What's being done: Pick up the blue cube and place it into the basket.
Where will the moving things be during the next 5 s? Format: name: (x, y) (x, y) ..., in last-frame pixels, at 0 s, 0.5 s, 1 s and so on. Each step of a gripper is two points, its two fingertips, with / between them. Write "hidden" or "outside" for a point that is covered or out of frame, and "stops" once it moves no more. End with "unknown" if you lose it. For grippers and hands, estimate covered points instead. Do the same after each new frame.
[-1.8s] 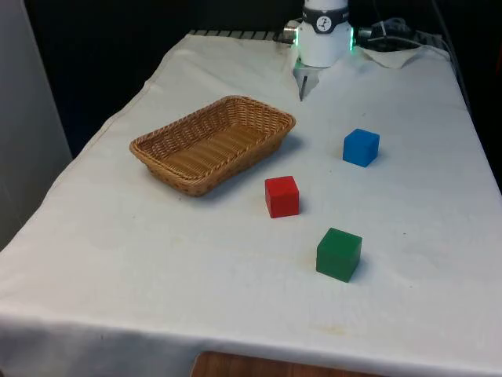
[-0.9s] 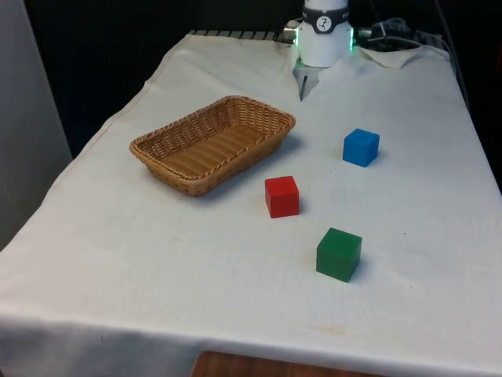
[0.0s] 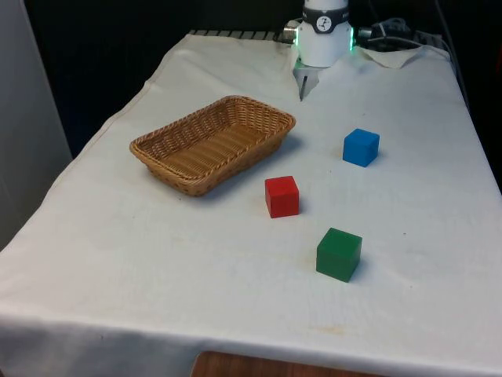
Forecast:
black two-finger gripper: outside (327, 11)/(384, 17) (331, 29)/(387, 37) (334, 44)/(388, 53) (341, 65)/(393, 75) (348, 86)/(398, 97) (353, 103)/(401, 115) (352, 112)/(400, 123) (349, 122)/(396, 133) (343, 133)/(388, 145) (339, 139)/(383, 152)

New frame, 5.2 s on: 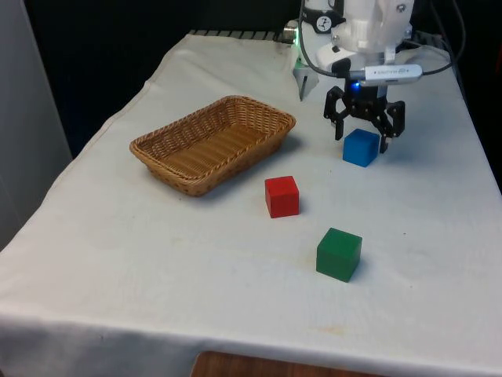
blue cube: (361, 148) (359, 148) (359, 132) (357, 114) (347, 91) (328, 84) (309, 85) (289, 86) (268, 91) (243, 100) (220, 107)
black two-finger gripper: (338, 139)/(382, 152) (346, 139)/(374, 152) (346, 123)/(374, 136) (345, 105)/(372, 118) (335, 83)/(363, 96) (315, 74)/(344, 87) (295, 76)/(324, 88) (275, 78)/(305, 89) (254, 83)/(283, 93) (229, 92)/(257, 103) (206, 98)/(234, 111)

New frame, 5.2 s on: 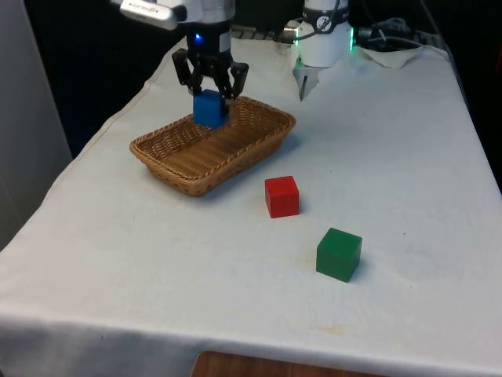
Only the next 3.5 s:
blue cube: (211, 109) (201, 115) (204, 125) (207, 135) (208, 141) stops
black two-finger gripper: (198, 101)/(225, 114) (188, 107)/(214, 121) (192, 116)/(217, 130) (196, 125)/(221, 139) (193, 129)/(224, 141) (189, 124)/(226, 136) (188, 105)/(230, 117) (187, 82)/(233, 93)

